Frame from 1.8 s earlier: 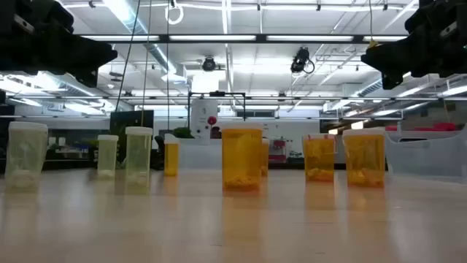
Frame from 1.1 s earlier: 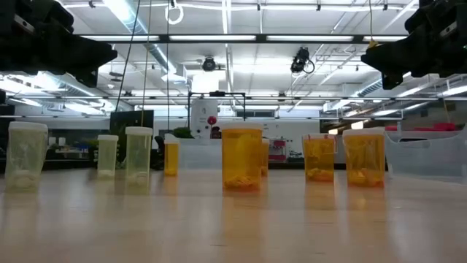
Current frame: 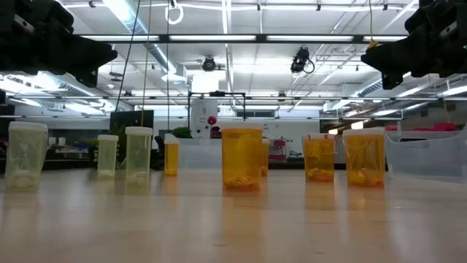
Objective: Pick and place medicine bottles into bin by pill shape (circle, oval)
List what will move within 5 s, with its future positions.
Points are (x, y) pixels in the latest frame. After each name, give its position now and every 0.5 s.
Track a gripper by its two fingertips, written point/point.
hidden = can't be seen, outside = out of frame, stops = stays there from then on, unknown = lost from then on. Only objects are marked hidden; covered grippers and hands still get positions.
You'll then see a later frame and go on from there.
robot's right gripper: (364, 54)/(359, 60) (364, 54)/(359, 60) (364, 54)/(359, 60) (364, 55)/(359, 58) (360, 50)/(356, 57) (359, 50)/(356, 58) (354, 63)/(352, 71) (351, 87)/(350, 94) (332, 83)/(331, 89) (303, 95)/(304, 101) (283, 96)/(286, 103)

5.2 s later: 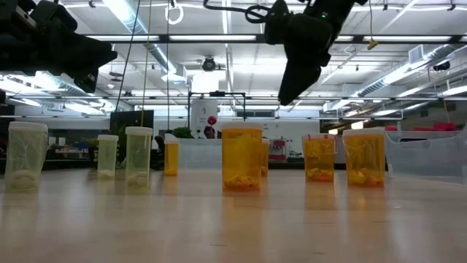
amber pill bottle with red-marked cap: (319, 158) (319, 158) (319, 158) (319, 158) (319, 158) (319, 158) (319, 158) (320, 157) (320, 154) (321, 152) (319, 129)
robot's right gripper: (280, 100)/(283, 106) (286, 120)/(288, 123) (284, 109)/(287, 116) (291, 117)/(292, 122) (294, 118)/(290, 120) (309, 134)/(302, 134) (310, 134)/(303, 135) (322, 159)/(310, 156) (323, 159)/(313, 156) (321, 153)/(314, 152) (315, 131)/(309, 132)

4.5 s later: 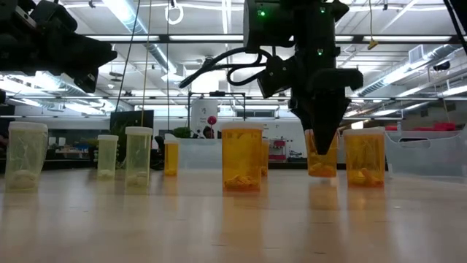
amber pill bottle with red-marked cap: (321, 152) (319, 129) (318, 106) (317, 74) (335, 33) (366, 27) (393, 45) (418, 75) (444, 105) (461, 131) (449, 142)
robot's right gripper: (321, 153)/(314, 152) (315, 131)/(309, 132) (313, 108)/(306, 113) (317, 70)/(310, 81) (333, 25)/(329, 41) (360, 14)/(360, 33) (394, 38)/(394, 53) (449, 62)/(452, 69) outside (465, 132)/outside (442, 140)/(446, 138)

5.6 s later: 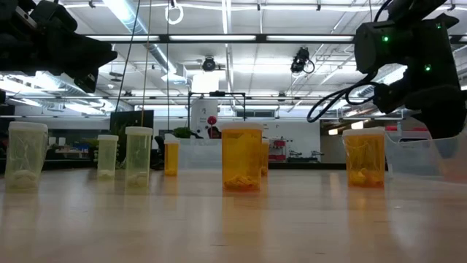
amber pill bottle with white cap: (364, 157) (364, 157) (364, 157) (364, 157) (364, 157) (364, 157) (364, 157) (364, 157) (365, 157) (369, 153) (380, 134)
robot's right gripper: (449, 158)/(454, 155) (446, 157)/(452, 153) (434, 137)/(441, 136) (420, 123)/(428, 123) (393, 111)/(400, 113) (337, 100)/(341, 104) (323, 113)/(326, 118) (334, 137)/(334, 139) (354, 162)/(352, 161) (368, 171)/(365, 169) (383, 145)/(378, 148)

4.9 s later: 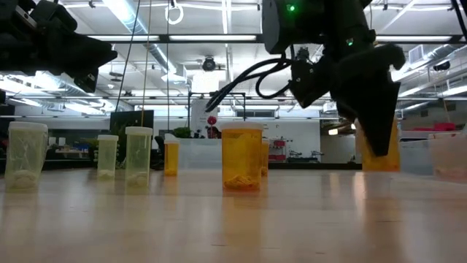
amber pill bottle with white cap: (379, 141) (387, 104) (418, 91) hidden hidden hidden hidden hidden hidden hidden hidden
robot's right gripper: (383, 155)/(378, 156) (388, 110)/(385, 117) (422, 103)/(420, 109) outside outside outside outside outside outside outside outside

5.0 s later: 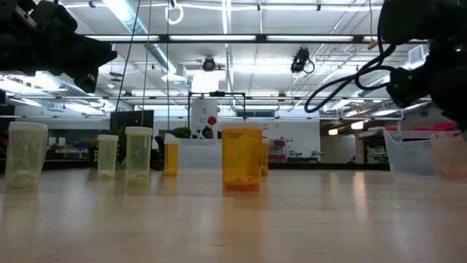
robot's right gripper: outside (438, 160)/(447, 159) (440, 160)/(449, 160) (453, 161)/(462, 157) (431, 132)/(440, 131) (361, 121)/(366, 121) (276, 123)/(281, 122) (246, 136)/(250, 132) (244, 143)/(248, 139) (252, 157)/(255, 152) (257, 155)/(259, 152)

